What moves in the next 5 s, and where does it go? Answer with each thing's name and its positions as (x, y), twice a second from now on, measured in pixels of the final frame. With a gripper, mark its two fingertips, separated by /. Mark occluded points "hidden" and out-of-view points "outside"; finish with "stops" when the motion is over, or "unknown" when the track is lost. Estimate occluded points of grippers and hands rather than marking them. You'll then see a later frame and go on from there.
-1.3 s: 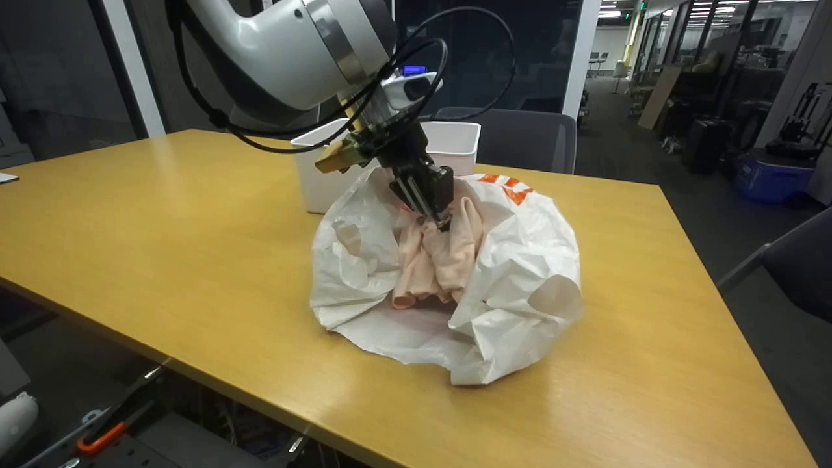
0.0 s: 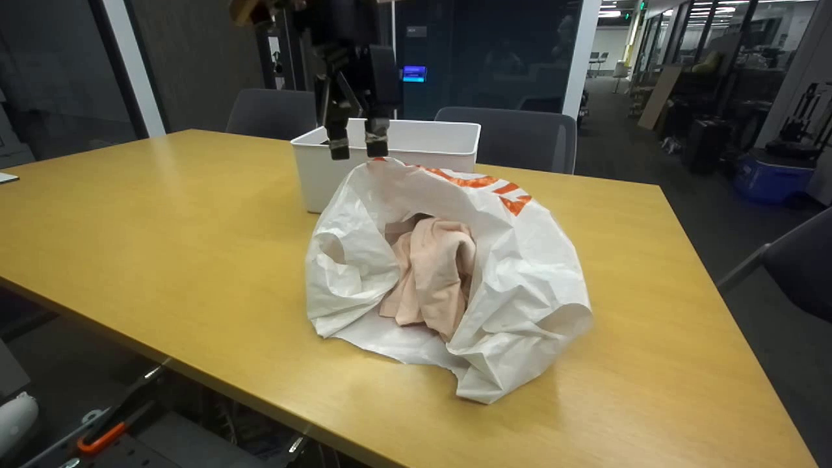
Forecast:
white plastic bag with orange print: (447, 278) (447, 278) (447, 278) (447, 278) (447, 278) (448, 280) (449, 282) (450, 283) (452, 283) (461, 265) (465, 238)
peach cloth: (430, 276) (430, 276) (430, 276) (430, 276) (430, 276) (430, 276) (430, 276) (432, 276) (434, 277) (447, 283) (468, 292)
gripper: (380, 156)/(344, 160) (328, 99)/(297, 112) (327, 105)/(297, 118) (335, 108)/(304, 119) (367, 179)/(331, 170) (382, 220)/(340, 204) (381, 233)/(339, 215) (366, 235)/(351, 226) (361, 235)/(361, 234) (359, 182)/(359, 182) (343, 50)/(342, 50)

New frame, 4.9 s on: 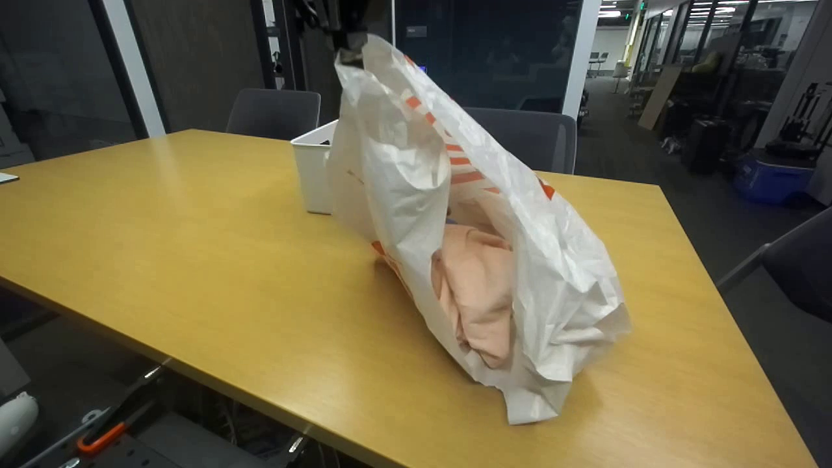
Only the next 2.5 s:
white plastic bag with orange print: (473, 237) (441, 240) (429, 266) (422, 283) stops
peach cloth: (477, 291) (442, 294) (434, 302) (430, 308) stops
blue block: (449, 239) (416, 242) (407, 251) (402, 257) stops
brown plush toy: hidden (393, 221) (376, 228) (364, 233) stops
gripper: (355, 73)/(354, 73) (298, 80)/(297, 80) (265, 160)/(264, 159) (259, 193)/(256, 192) (296, 180)/(260, 170) (363, 128)/(307, 126)

